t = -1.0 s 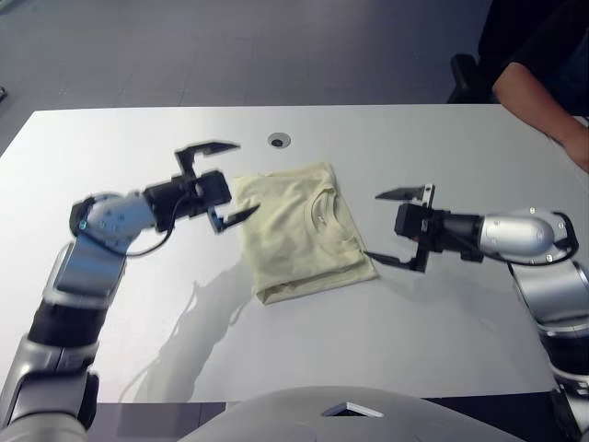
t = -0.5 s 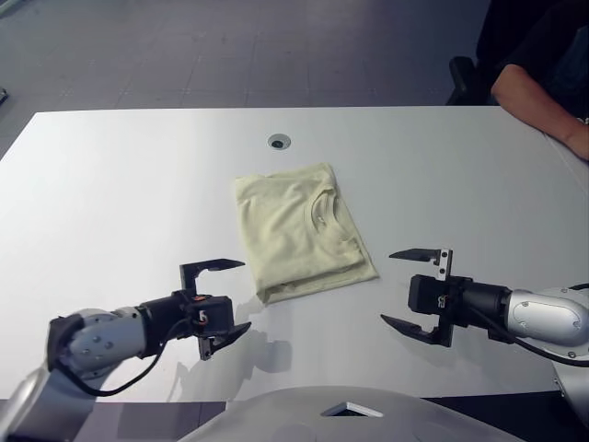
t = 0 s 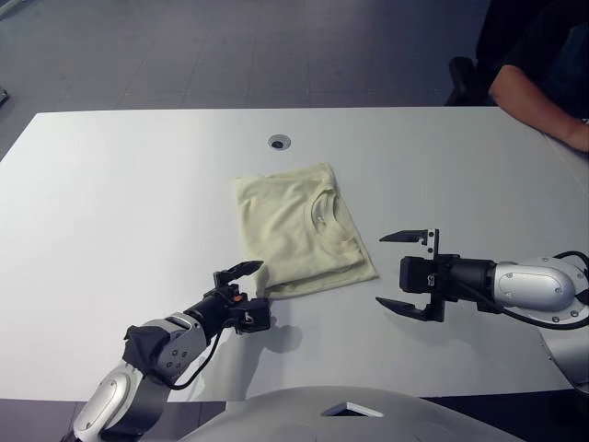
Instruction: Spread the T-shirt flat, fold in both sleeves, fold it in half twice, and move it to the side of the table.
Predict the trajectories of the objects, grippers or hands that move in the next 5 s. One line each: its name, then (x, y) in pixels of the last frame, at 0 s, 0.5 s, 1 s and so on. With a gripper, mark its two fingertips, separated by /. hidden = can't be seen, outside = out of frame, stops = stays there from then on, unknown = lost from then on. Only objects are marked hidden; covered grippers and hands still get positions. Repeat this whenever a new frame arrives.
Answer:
pale yellow T-shirt: (302, 234) (302, 234) (300, 236) (295, 246) (298, 257) (301, 268) (304, 263) (303, 253) (299, 241) (296, 231) (295, 230)
left gripper: (263, 262)/(263, 302) (271, 277)/(271, 294) (272, 287)/(271, 294) (269, 301)/(267, 308) (267, 314)/(266, 321) (264, 328)/(264, 335) (256, 297)/(260, 308) (245, 254)/(253, 266) (245, 210)/(254, 221) (249, 192)/(257, 201) (240, 146)/(260, 172)
right gripper: (379, 239)/(375, 297) (373, 251)/(378, 303) (348, 244)/(357, 286) (345, 258)/(356, 285) (356, 282)/(363, 299) (367, 307)/(371, 313) (375, 280)/(373, 293) (366, 241)/(360, 255) (350, 215)/(344, 225) (343, 207)/(337, 215) (333, 150)/(319, 168)

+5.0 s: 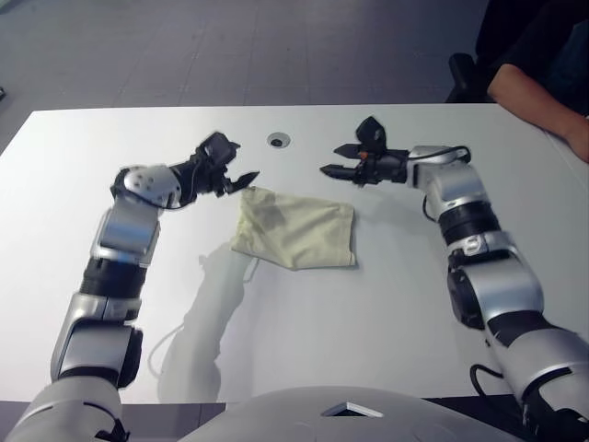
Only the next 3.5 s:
pale yellow T-shirt: (295, 230) (295, 230) (298, 226) (298, 226) (300, 224) (333, 215) (374, 204) (414, 194)
left gripper: (240, 146)/(260, 172) (236, 185)/(259, 230) (209, 193)/(233, 236) (213, 160)/(247, 200) (191, 128)/(232, 169) (172, 123)/(225, 152) (153, 125)/(220, 138) (134, 127)/(215, 124)
right gripper: (333, 150)/(319, 168) (326, 172)/(307, 209) (335, 168)/(315, 204) (295, 180)/(283, 219) (316, 202)/(304, 238) (365, 190)/(335, 214) (420, 169)/(367, 179) (476, 148)/(400, 145)

